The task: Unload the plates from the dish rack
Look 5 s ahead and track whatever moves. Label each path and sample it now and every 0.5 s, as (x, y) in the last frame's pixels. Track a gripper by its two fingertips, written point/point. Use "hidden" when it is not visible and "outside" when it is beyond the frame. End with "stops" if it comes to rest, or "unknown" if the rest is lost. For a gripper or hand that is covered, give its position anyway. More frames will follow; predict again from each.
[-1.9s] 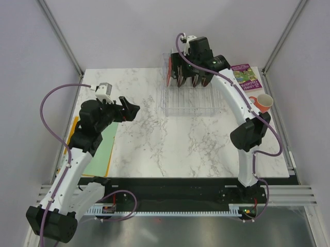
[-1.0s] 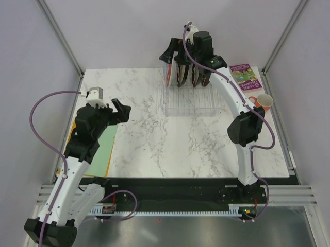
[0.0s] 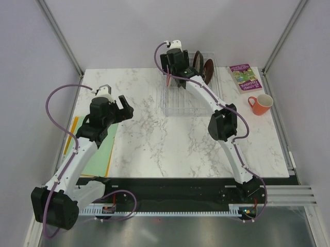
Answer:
red and teal plate: (170, 71) (172, 72) hidden hidden hidden (169, 57) (161, 83) (158, 96) (158, 95) (156, 102) (147, 100)
clear wire dish rack: (190, 85) (194, 84) stops
robot's left gripper: (116, 113)/(132, 108) (118, 113)/(133, 109) (120, 112)/(133, 109) (119, 113)/(135, 108) (120, 111)/(136, 107) (124, 105)/(137, 102) (131, 99)/(142, 97) (139, 102)/(147, 98) (140, 99)/(144, 95) (144, 98)/(144, 98) (128, 96)/(129, 96)
robot's right gripper: (167, 67)/(182, 64) (176, 64)/(179, 63) (172, 65)/(173, 65) (169, 64)/(171, 63) (173, 55)/(175, 54) (177, 45)/(179, 44) (171, 68)/(172, 68) (167, 83)/(169, 83) (167, 86)/(168, 86) (167, 91)/(168, 92) (179, 67)/(188, 70)

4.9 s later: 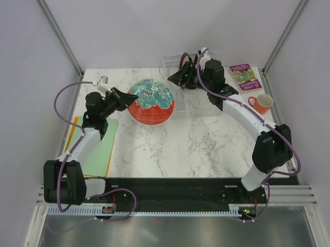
red and teal plate: (151, 102) (137, 95) (125, 90) (123, 91) stops
cream plate with dark red rim: (185, 70) (185, 70) (185, 70) (185, 70) (185, 71) (183, 72) (179, 72) (181, 70) (184, 66) (172, 71) (161, 81)
robot's left gripper: (136, 96)/(136, 95) (117, 93)/(118, 93) (113, 87)/(113, 87) (109, 94)/(113, 89) (102, 98)/(110, 91) (97, 94)/(104, 87) (100, 94)/(108, 86) (105, 93)/(113, 86) (116, 92)/(124, 85) (138, 91)/(145, 87) (142, 89)/(148, 86)
robot's right gripper: (169, 78)/(178, 81) (195, 53)/(205, 56) (191, 65)/(200, 66) (185, 65)/(197, 63) (188, 66)/(198, 64) (187, 66)/(190, 66) (182, 68)/(184, 67) (183, 65)/(186, 65) (192, 55)/(195, 54) (182, 61)/(185, 60) (171, 76)/(174, 76)

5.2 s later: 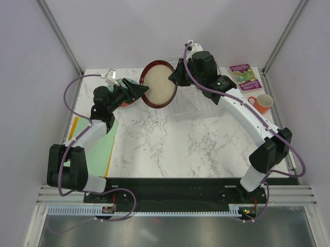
cream plate with dark red rim: (158, 84) (159, 83) (160, 84) (161, 84) (149, 89) (127, 86) (123, 87) (121, 91) (121, 92) stops
robot's left gripper: (142, 90)/(148, 87) (144, 89)/(146, 88) (147, 87)/(149, 85) (148, 85)/(148, 84) (131, 88)/(132, 87) (114, 87)/(115, 86) (111, 89)/(112, 88) (109, 94)/(112, 90) (108, 96)/(114, 88) (107, 98)/(114, 90) (103, 99)/(112, 90)
robot's right gripper: (170, 77)/(173, 77) (171, 77)/(173, 77) (170, 79)/(172, 79) (170, 79)/(177, 81) (182, 68)/(194, 73) (191, 67)/(204, 71) (192, 72)/(204, 75) (194, 69)/(208, 71) (193, 66)/(209, 66) (199, 67)/(213, 66) (206, 66)/(207, 65)

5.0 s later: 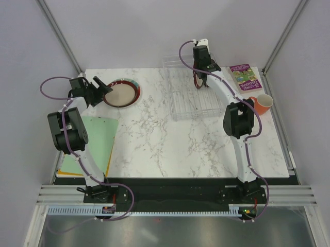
cream plate with dark red rim: (199, 70) hidden hidden hidden (176, 70) (169, 81) (164, 87) (163, 89) (164, 90) (131, 88) (123, 91)
robot's left gripper: (103, 99)/(112, 90) (109, 93)/(120, 85) (115, 93)/(127, 85) (119, 92)/(131, 86) (133, 95)/(142, 89) (136, 93)/(143, 89) (146, 93)/(151, 90) (151, 90)/(151, 90) (150, 89)/(150, 89) (116, 87)/(117, 87) (110, 92)/(111, 91)
robot's right gripper: (206, 66)/(207, 66) (202, 66)/(204, 66) (204, 64)/(207, 64) (213, 59)/(215, 58) (196, 60)/(198, 60) (180, 77)/(183, 77) (178, 82)/(180, 82) (177, 86)/(179, 86) (172, 84)/(183, 86) (192, 71)/(203, 74) (192, 76)/(203, 79)

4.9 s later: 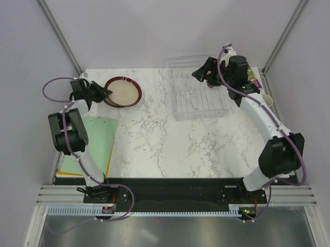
cream plate with dark red rim: (123, 92) (118, 90) stops
small red floral plate: (212, 74) (212, 74) (212, 74) (212, 74) (212, 74) (212, 74) (212, 74) (212, 73) (212, 73) hidden (210, 59)
robot's left gripper: (110, 93)/(111, 92) (105, 91)/(106, 90) (104, 94)/(104, 93) (104, 95)/(109, 85) (104, 98)/(111, 87) (102, 95)/(113, 85) (113, 98)/(125, 89) (117, 98)/(130, 90) (119, 100)/(132, 93) (121, 100)/(134, 93) (129, 100)/(140, 94)
robot's right gripper: (193, 74)/(204, 77) (190, 79)/(201, 82) (190, 79)/(201, 82) (198, 76)/(212, 77) (211, 66)/(227, 67) (213, 71)/(225, 70) (213, 69)/(223, 69) (219, 71)/(219, 71) (219, 71)/(219, 71) (222, 64)/(222, 64) (223, 56)/(223, 56)

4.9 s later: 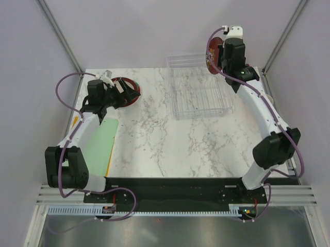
small red floral plate: (214, 56) (180, 83) (169, 92) (168, 95) (151, 88) (127, 88) (120, 90) stops
robot's left gripper: (128, 100)/(139, 94) (140, 96)/(148, 92) (150, 96)/(157, 92) (158, 94)/(158, 93) (146, 87)/(146, 87) (111, 89)/(112, 89) (111, 91)/(112, 91) (112, 92)/(113, 91) (110, 96)/(116, 90) (101, 93)/(112, 85) (99, 95)/(114, 91)
robot's right gripper: (224, 56)/(224, 56) (188, 82)/(188, 82) (181, 90)/(181, 90) (178, 94)/(178, 94) (173, 92)/(189, 92) (181, 91)/(197, 91) (179, 99)/(195, 98) (180, 101)/(195, 100) (181, 103)/(196, 102) (187, 105)/(203, 104) (209, 112)/(227, 111)

